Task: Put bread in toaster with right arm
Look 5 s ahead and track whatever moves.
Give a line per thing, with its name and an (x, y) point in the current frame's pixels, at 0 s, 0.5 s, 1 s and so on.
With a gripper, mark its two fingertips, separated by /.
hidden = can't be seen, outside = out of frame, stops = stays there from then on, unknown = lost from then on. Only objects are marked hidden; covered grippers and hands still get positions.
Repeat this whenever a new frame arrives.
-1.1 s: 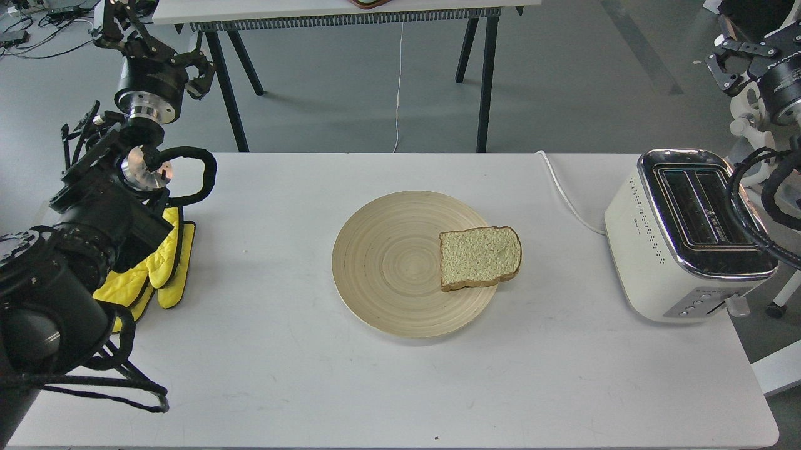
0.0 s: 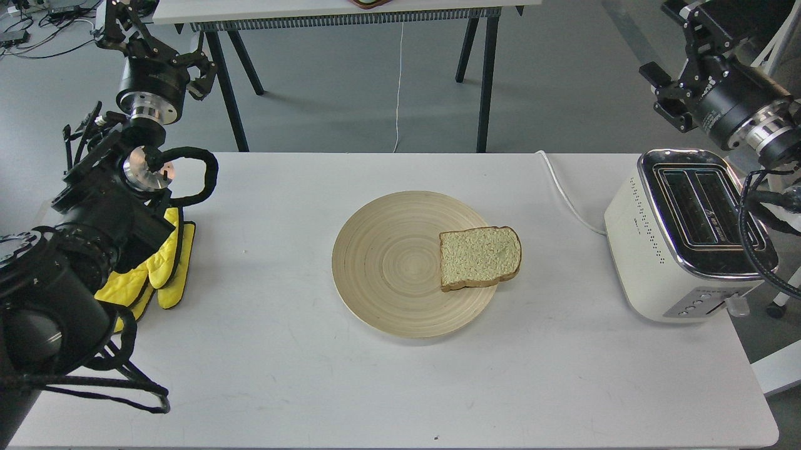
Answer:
slice of bread: (479, 257) (479, 257) (479, 257) (480, 257) (504, 234) (610, 159) (702, 170) (729, 181) (717, 191) (704, 200) (698, 204)
robot's right gripper: (660, 13)/(645, 68) (544, 151)/(563, 178) (507, 218)/(531, 238) (503, 236)/(515, 245) (510, 229)/(514, 232) (644, 121)/(649, 124) (775, 133)/(784, 134) (754, 147)/(762, 148) (740, 157)/(748, 158) (710, 180)/(758, 189) (710, 21)/(715, 71)

